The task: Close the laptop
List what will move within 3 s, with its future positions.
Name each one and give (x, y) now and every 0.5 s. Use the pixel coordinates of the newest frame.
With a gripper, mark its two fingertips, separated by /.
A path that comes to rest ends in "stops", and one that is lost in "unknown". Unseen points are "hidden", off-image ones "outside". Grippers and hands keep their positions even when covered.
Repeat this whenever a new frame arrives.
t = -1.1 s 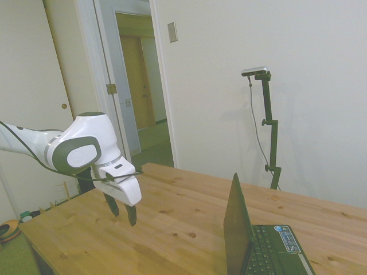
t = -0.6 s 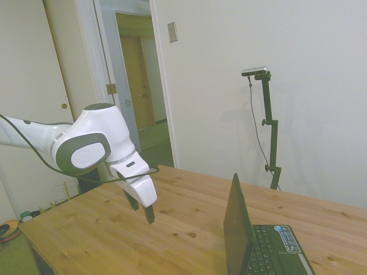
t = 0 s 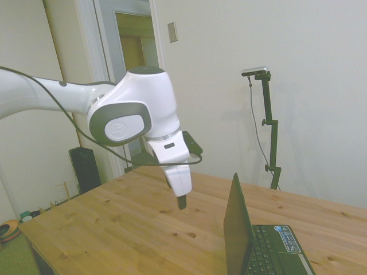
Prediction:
black laptop: (259, 244) (259, 244) (259, 244) (259, 244) (260, 245) (267, 247) (271, 255)
robot gripper: (171, 188)/(182, 209) (196, 192)/(205, 214) (221, 195)/(228, 218) (231, 205)/(236, 218) (239, 217)/(241, 219) (272, 244)/(274, 247) (287, 261)/(290, 264)

